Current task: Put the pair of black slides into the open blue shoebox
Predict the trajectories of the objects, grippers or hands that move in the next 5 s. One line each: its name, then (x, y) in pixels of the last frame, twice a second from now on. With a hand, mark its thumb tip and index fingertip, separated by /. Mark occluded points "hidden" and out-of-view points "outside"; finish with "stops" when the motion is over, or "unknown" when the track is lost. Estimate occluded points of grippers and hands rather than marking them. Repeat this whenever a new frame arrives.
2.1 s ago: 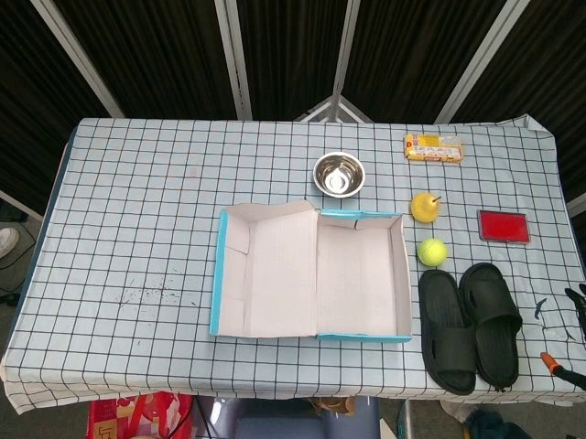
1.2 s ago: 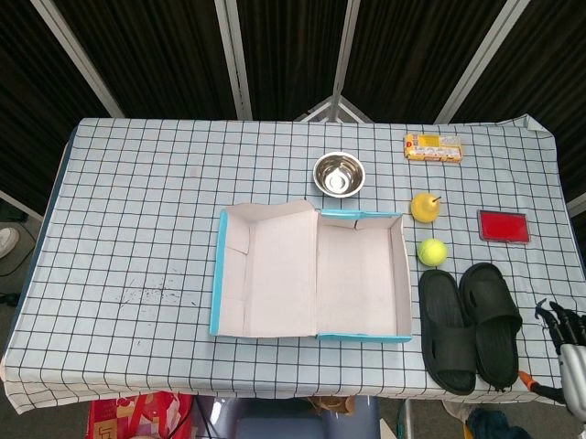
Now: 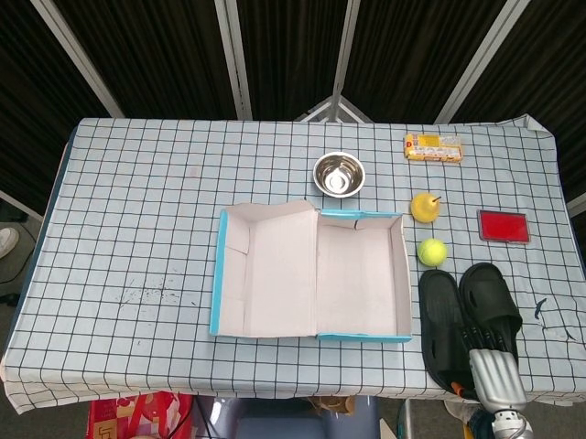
black slide sandal: (447, 333) (447, 333) (443, 329) (459, 301) (433, 271) (377, 259) (350, 268) (347, 283) (341, 282) stops
five-fingered robot hand: (453, 384)/(461, 330) (452, 376)/(456, 323) (449, 370)/(453, 322) (463, 345)/(470, 300) (438, 315)/(445, 268) (383, 298)/(393, 249) (353, 300)/(367, 257) (349, 309)/(363, 269) (343, 304)/(356, 267) (345, 297)/(357, 262) (342, 298)/(353, 263)

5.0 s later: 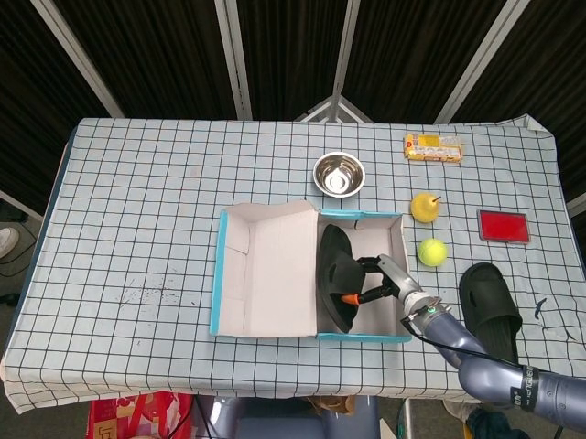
five-fingered robot hand: (342, 298)/(353, 263) (341, 301)/(351, 265) (344, 302)/(353, 267) (345, 308)/(353, 272) (345, 315)/(353, 276) (342, 315)/(350, 276) (342, 317)/(342, 264) (342, 318)/(344, 259) (350, 317)/(351, 256) (369, 311)/(363, 247) (420, 284)/(420, 214)

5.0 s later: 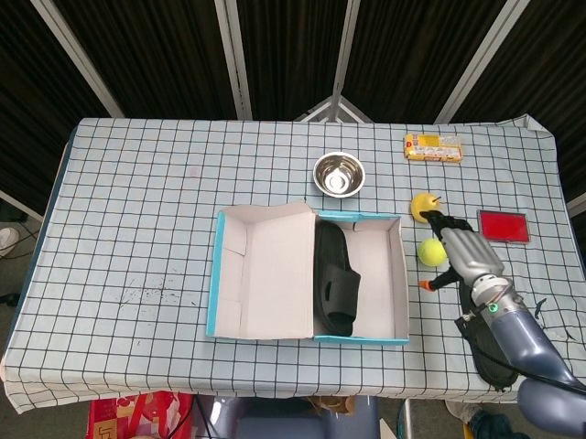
black slide sandal: (491, 324) (491, 324) (491, 324) (491, 324) (490, 323) (486, 316) (505, 311) (513, 295) (504, 283) (449, 286) (400, 279)
five-fingered robot hand: (420, 284)/(420, 214) (493, 304)/(492, 240) (519, 319)/(514, 259) (507, 325)/(503, 267) (506, 316)/(504, 266) (502, 303)/(504, 290) (518, 290)/(521, 282) (526, 273)/(530, 265) (523, 259)/(529, 252) (467, 260)/(472, 253) (415, 255)/(419, 248)

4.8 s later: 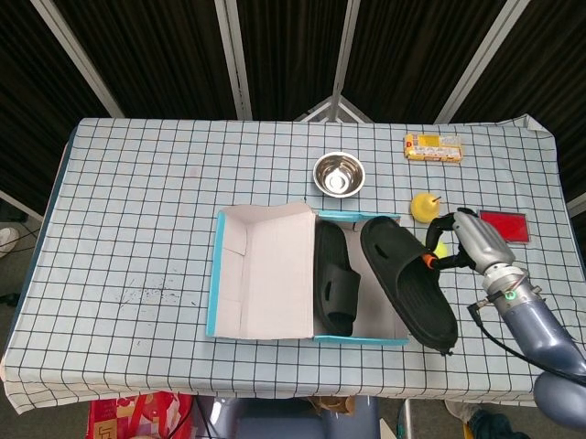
black slide sandal: (409, 282) (390, 277) (385, 276) (382, 276) (379, 278) (378, 280) (372, 282) stops
five-fingered robot hand: (425, 257)/(429, 250) (404, 253)/(409, 247) (401, 254)/(406, 249) (399, 256)/(404, 252) (398, 262)/(404, 257) (396, 267)/(402, 261) (390, 273)/(396, 263) (387, 273)/(394, 235) (398, 276)/(404, 218) (392, 260)/(390, 238) (371, 254)/(372, 246)

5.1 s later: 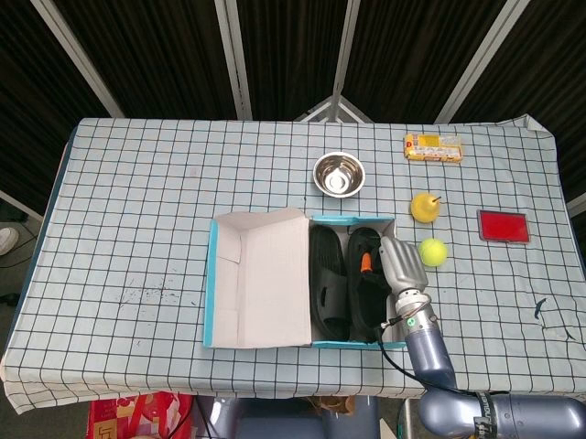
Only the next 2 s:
five-fingered robot hand: (367, 254)/(370, 247) (359, 275)/(359, 263) (362, 270)/(364, 260) (379, 279)/(383, 244) (461, 317)/(469, 268)

